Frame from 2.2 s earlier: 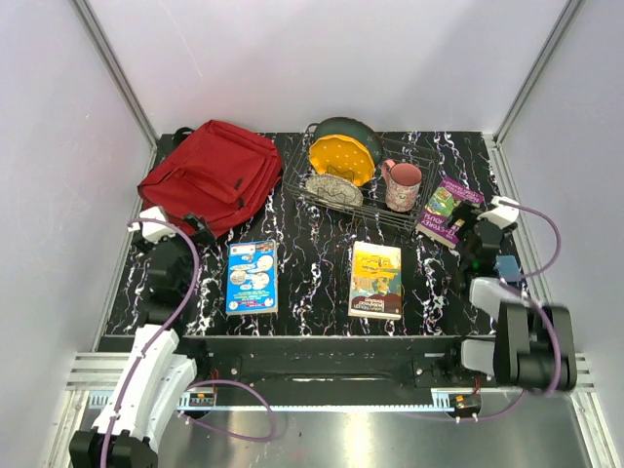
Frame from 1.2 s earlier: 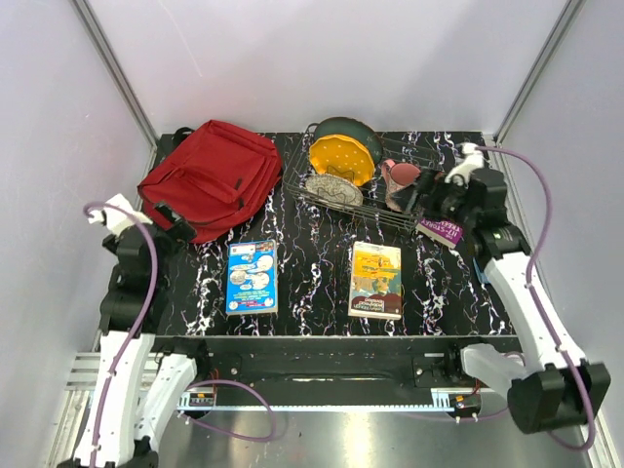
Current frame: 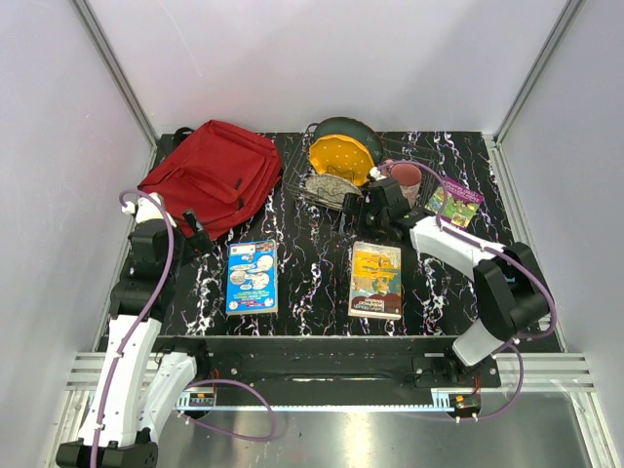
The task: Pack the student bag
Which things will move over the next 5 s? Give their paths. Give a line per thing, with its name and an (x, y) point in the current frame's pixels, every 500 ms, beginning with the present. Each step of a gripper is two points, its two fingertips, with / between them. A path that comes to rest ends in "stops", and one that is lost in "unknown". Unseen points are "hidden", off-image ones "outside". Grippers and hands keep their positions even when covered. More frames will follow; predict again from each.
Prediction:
red backpack: (212, 179) (212, 179) (212, 179) (212, 179) (212, 179) (212, 180) (214, 181) (214, 182) (202, 193) (178, 205) (161, 199)
wire dish rack: (360, 182) (362, 171) (363, 162) (364, 158) stops
dark green plate: (348, 143) (347, 136) (345, 131) stops
yellow dotted plate: (342, 160) (343, 153) (342, 147) stops
speckled grey plate: (334, 190) (338, 183) (339, 178) (341, 175) stops
pink patterned mug: (402, 185) (406, 172) (405, 163) (405, 159) stops
purple book: (449, 212) (460, 206) (464, 202) stops
robot's left gripper: (171, 247)/(205, 233) (173, 248)/(207, 235) (175, 248)/(208, 235) (175, 249)/(208, 236) (175, 255)/(207, 238) (164, 244)/(189, 221) (167, 229)/(189, 207) (182, 224)/(182, 224) (165, 195)/(165, 195) (164, 187)/(164, 186) (128, 145)/(128, 145)
robot's right gripper: (335, 230)/(361, 234) (357, 207)/(384, 214) (359, 194)/(385, 203) (349, 185)/(373, 195) (355, 181)/(380, 190) (351, 193)/(372, 201) (351, 217)/(370, 225) (349, 219)/(367, 228) (344, 222)/(360, 233) (312, 257)/(331, 265) (266, 280)/(285, 288)

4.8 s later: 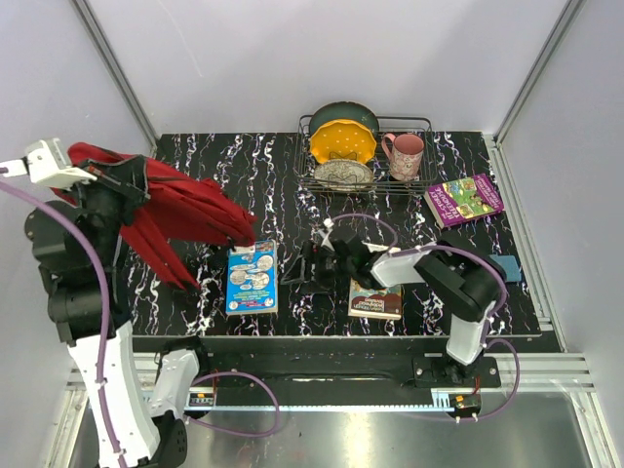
red backpack: (164, 204) (154, 190) (177, 192) (234, 181) (304, 184) (356, 169) (351, 193) (327, 226) (322, 247) (319, 247) (324, 244)
blue book: (252, 277) (232, 269) stops
yellow and brown book: (375, 280) (375, 280) (384, 281) (422, 284) (430, 286) stops
robot's left gripper: (139, 154)/(139, 154) (125, 144)/(125, 144) (151, 141)/(151, 141) (197, 132)/(197, 132) (291, 137)/(291, 137) (357, 82)/(357, 82) (314, 190)/(314, 190) (277, 250)/(277, 250) (262, 283)/(262, 283) (247, 287)/(264, 280) (234, 263)/(263, 258)
robot's right gripper: (283, 281)/(302, 289) (241, 268)/(258, 278) (304, 257)/(327, 269) (373, 259)/(397, 276) (380, 238)/(403, 255) (422, 228)/(445, 251) (411, 240)/(436, 260) (375, 256)/(397, 273) (366, 287)/(384, 308) (357, 278)/(368, 290) (368, 275)/(368, 275)

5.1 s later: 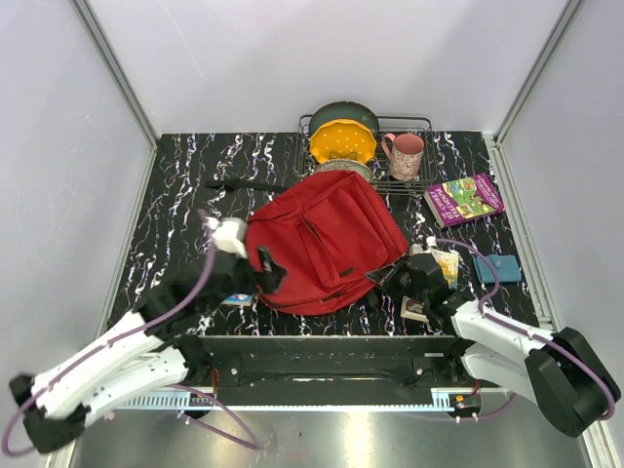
robot's left gripper: (255, 268)/(285, 271) (306, 281)/(333, 295) (327, 287)/(344, 297) (329, 293)/(342, 301) (327, 293)/(336, 298) (331, 293)/(337, 296) (336, 295)/(336, 295) (334, 290)/(334, 290) (310, 290)/(310, 290) (274, 294)/(274, 294) (283, 290)/(283, 290)
robot's right gripper: (369, 275)/(369, 275) (369, 275)/(369, 275) (370, 275)/(370, 275) (370, 276)/(370, 276) (371, 276)/(371, 276) (372, 276)/(372, 276) (373, 275)/(373, 275) (373, 275)/(373, 275) (374, 273)/(374, 273) (379, 265)/(380, 266) (372, 262)/(386, 276)

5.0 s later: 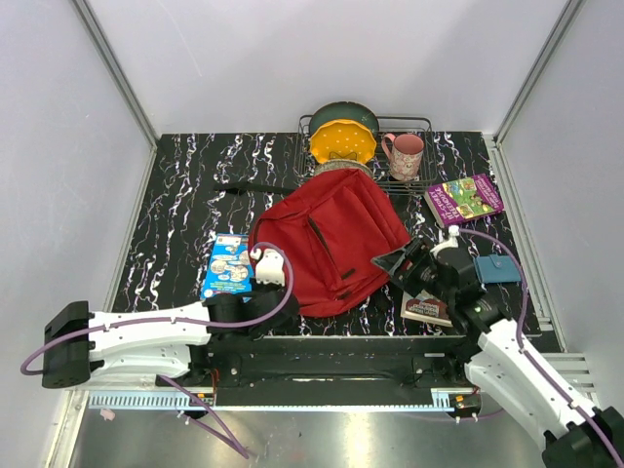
red backpack: (330, 242) (329, 247) (331, 248) (334, 248) (332, 247) (338, 247) (346, 251) (346, 257) (341, 265) (340, 248) (339, 249)
robot's left gripper: (282, 290)/(282, 290) (289, 288)/(289, 288) (294, 284)/(294, 284) (292, 282)/(292, 282) (283, 286)/(283, 286) (282, 286)/(282, 286) (272, 287)/(272, 287) (264, 287)/(264, 287) (265, 283)/(265, 283) (288, 286)/(288, 286) (291, 290)/(291, 290)
robot's right gripper: (373, 261)/(387, 275) (379, 265)/(399, 279) (343, 282)/(361, 302) (305, 301)/(320, 325) (293, 285)/(301, 310) (312, 290)/(312, 290) (365, 290)/(365, 290) (355, 289)/(355, 289) (353, 302)/(353, 302) (369, 270)/(369, 270) (358, 260)/(379, 270)

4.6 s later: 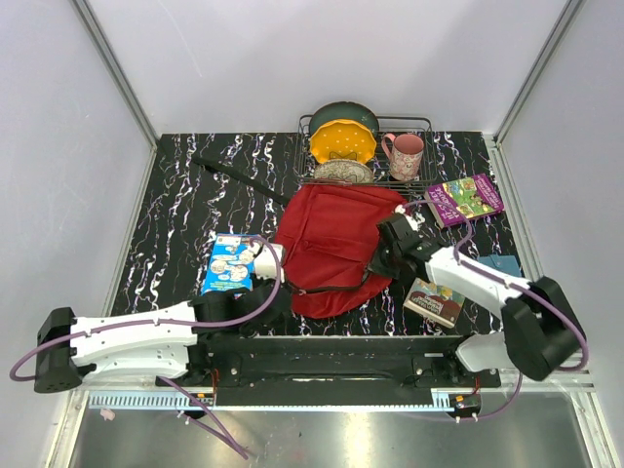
red backpack: (339, 248) (339, 250) (342, 250) (345, 250) (349, 251) (355, 254) (354, 254) (354, 254) (353, 256) (349, 258) (348, 258)
robot's left gripper: (289, 287)/(289, 287) (293, 291)/(293, 291) (300, 294)/(300, 294) (305, 295)/(305, 295) (285, 283)/(285, 283) (276, 273)/(276, 273) (276, 275)/(276, 275) (290, 281)/(290, 281) (295, 279)/(295, 279) (290, 280)/(290, 280) (288, 279)/(288, 279)
robot's right gripper: (368, 269)/(368, 269) (361, 262)/(383, 274) (354, 292)/(369, 310) (340, 283)/(350, 302) (358, 287)/(358, 287) (361, 296)/(361, 296) (356, 289)/(368, 307) (340, 288)/(350, 313) (325, 287)/(333, 309) (324, 296)/(330, 311) (325, 295)/(334, 316)

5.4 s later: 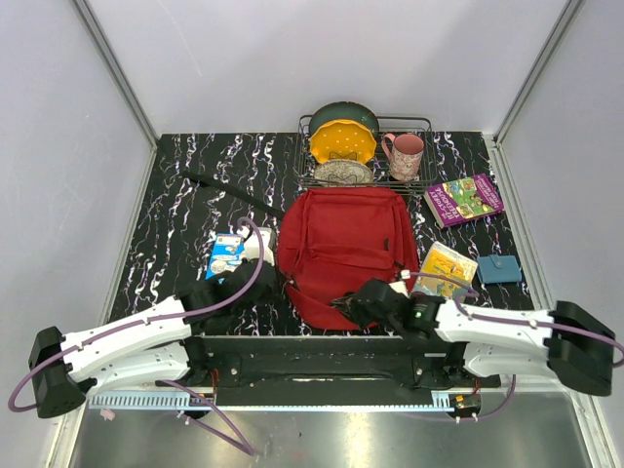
wire dish rack: (365, 156) (365, 156) (365, 156) (365, 156) (365, 156) (365, 156) (365, 154) (365, 148) (365, 145) stops
speckled grey plate: (343, 174) (343, 174) (343, 174) (343, 174) (343, 174) (343, 174) (343, 171) (343, 165) stops
pink patterned mug: (406, 157) (406, 157) (406, 157) (406, 157) (406, 157) (406, 157) (405, 155) (405, 149) (405, 145) stops
robot's left gripper: (284, 277)/(284, 277) (279, 266)/(279, 266) (247, 257)/(277, 257) (233, 253)/(267, 252) (235, 257)/(269, 257) (237, 261)/(270, 262) (237, 262)/(271, 263) (236, 264)/(270, 265) (237, 265)/(271, 267) (275, 241)/(305, 255) (343, 260)/(360, 287)
robot's right gripper: (335, 303)/(335, 303) (347, 312)/(347, 312) (335, 311)/(335, 311) (310, 308)/(329, 314) (348, 236)/(377, 247) (360, 197)/(390, 205) (350, 197)/(378, 202) (357, 191)/(384, 196) (358, 186)/(385, 190) (364, 183)/(393, 189) (413, 223)/(443, 238)

